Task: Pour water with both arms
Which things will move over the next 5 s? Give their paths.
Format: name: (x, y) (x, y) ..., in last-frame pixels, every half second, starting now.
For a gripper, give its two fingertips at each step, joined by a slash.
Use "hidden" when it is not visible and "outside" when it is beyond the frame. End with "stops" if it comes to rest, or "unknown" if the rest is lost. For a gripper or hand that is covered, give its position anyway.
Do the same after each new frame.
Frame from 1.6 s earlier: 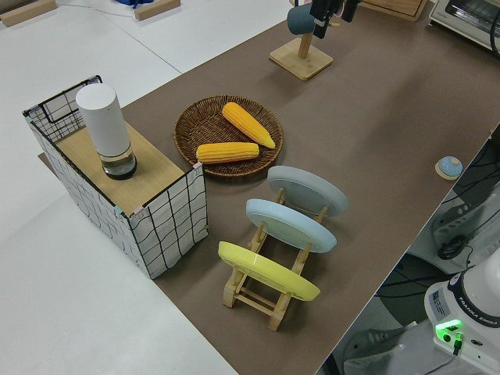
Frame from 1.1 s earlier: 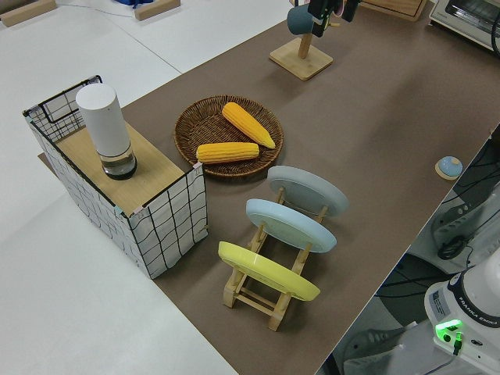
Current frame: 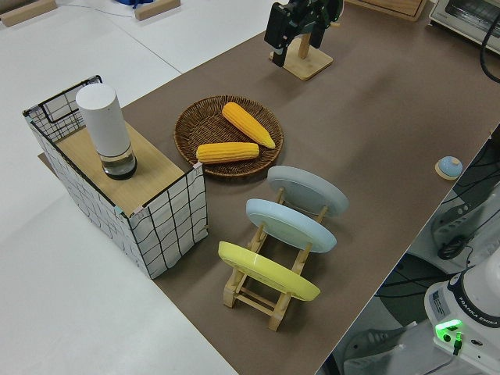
robot's left gripper: (314, 45)/(281, 62) (279, 62)/(241, 80) (244, 81)/(200, 102) (199, 112)/(151, 135) (167, 113)/(121, 139) (145, 115)/(100, 141) (136, 122)/(93, 148) (133, 127)/(92, 154) (129, 125)/(89, 153) (125, 122)/(87, 148) (117, 127)/(91, 146)
robot's right gripper: outside outside outside outside outside outside/(345, 1) outside/(343, 7) outside/(340, 5) outside/(338, 5) outside/(337, 5) outside/(335, 2)

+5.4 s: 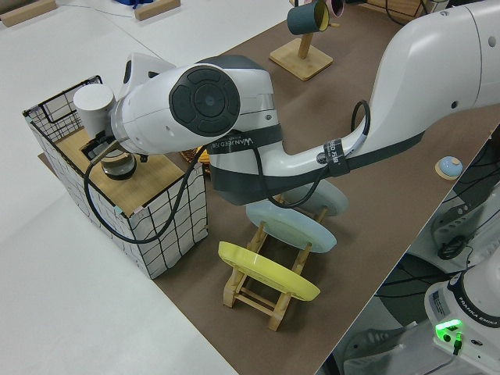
clear bottle with white wrap: (105, 132) (105, 132) (104, 130) (102, 128) (102, 116) (102, 100) (108, 81) (119, 61) (135, 48) (157, 40) (181, 34)
robot's left gripper: (117, 127)/(91, 146) (117, 127)/(91, 146) (117, 127)/(91, 146) (115, 124)/(88, 142) (107, 115)/(79, 133) (112, 97)/(83, 116) (122, 79)/(93, 99) (129, 72)/(100, 92) (147, 43)/(118, 63) (162, 33)/(134, 51) (192, 33)/(167, 51)
robot's right gripper: outside/(334, 2) outside outside outside outside outside outside outside outside outside outside

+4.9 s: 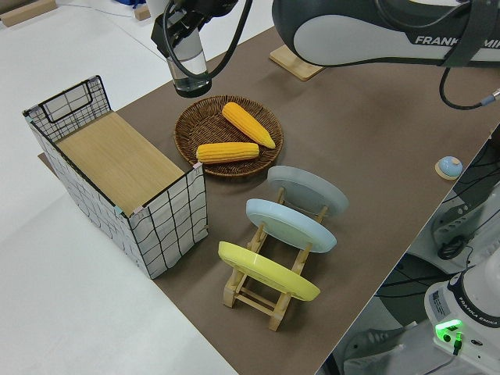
clear bottle with white wrap: (177, 34) (213, 37) (250, 41) (285, 55) (319, 77) (337, 85) (344, 86) (351, 87) (352, 88) (352, 89) (353, 92)
pink mug: hidden hidden hidden hidden (347, 59) (344, 72) (340, 92) (335, 113) (332, 117) (328, 118) (327, 118)
robot's left gripper: (189, 31)/(164, 50) (216, 36)/(194, 54) (253, 40)/(235, 57) (303, 55)/(286, 71) (332, 78)/(316, 93) (341, 90)/(326, 105) (345, 92)/(330, 106) (356, 86)/(341, 100) (356, 87)/(341, 101) stops
robot's right gripper: outside outside outside (410, 0)/(409, 1) (391, 45)/(390, 45) (366, 84)/(365, 84) (359, 98)/(358, 98) (353, 111)/(352, 111) (350, 116)/(347, 116) (356, 102)/(340, 102) (364, 79)/(348, 84)

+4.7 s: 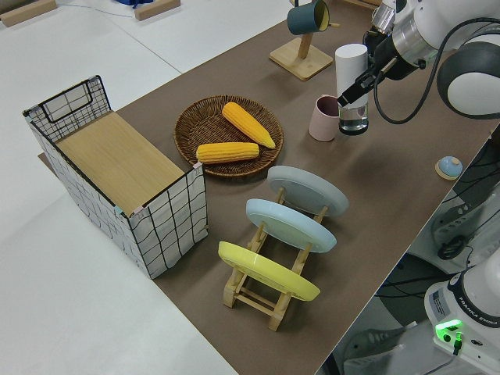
clear bottle with white wrap: (352, 89) (354, 93) (356, 97) (357, 100) (356, 103) (356, 106) (356, 109) (360, 113) stops
robot's left gripper: (356, 89)/(341, 103) (356, 94)/(341, 107) (362, 95)/(346, 107) (362, 101)/(347, 112) (363, 102)/(348, 113) (361, 109)/(346, 119) (363, 110)/(348, 120) (366, 114)/(351, 125) stops
robot's right gripper: (358, 93)/(340, 94) (368, 67)/(354, 75) (380, 23)/(370, 37) outside outside outside stops

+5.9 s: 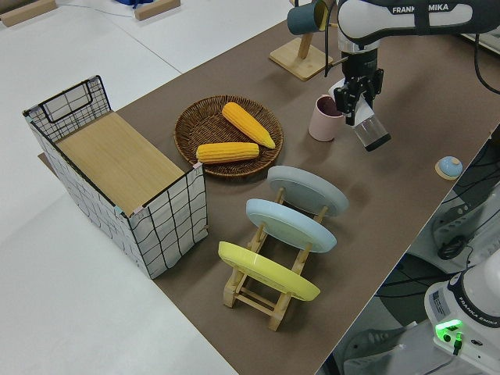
clear bottle with white wrap: (359, 113) (360, 114) (361, 114) (361, 114) (363, 113) (362, 111) (360, 110) (362, 112) (352, 102) (332, 79) (312, 57)
robot's left gripper: (366, 114)/(351, 124) (369, 110)/(353, 120) (367, 116)/(352, 125) (367, 115)/(352, 125) (369, 114)/(354, 123) (370, 112)/(355, 121) (366, 111)/(351, 120) (368, 112)/(353, 121) (371, 120)/(358, 130) (351, 112)/(340, 124) (320, 62)/(307, 76)

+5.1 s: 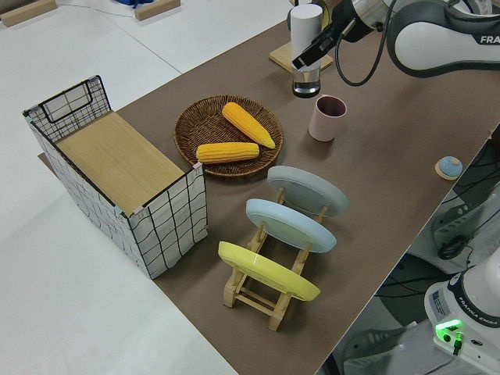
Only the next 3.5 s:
clear bottle with white wrap: (306, 51) (247, 27) (194, 23) (151, 49) (127, 77) (119, 106) (115, 127) (116, 135)
robot's left gripper: (309, 51)/(296, 65) (252, 13)/(238, 29) (195, 7)/(177, 23) (154, 42)/(129, 61) (133, 77)/(104, 94) (126, 107)/(97, 126) (128, 127)/(100, 146) (128, 134)/(101, 152)

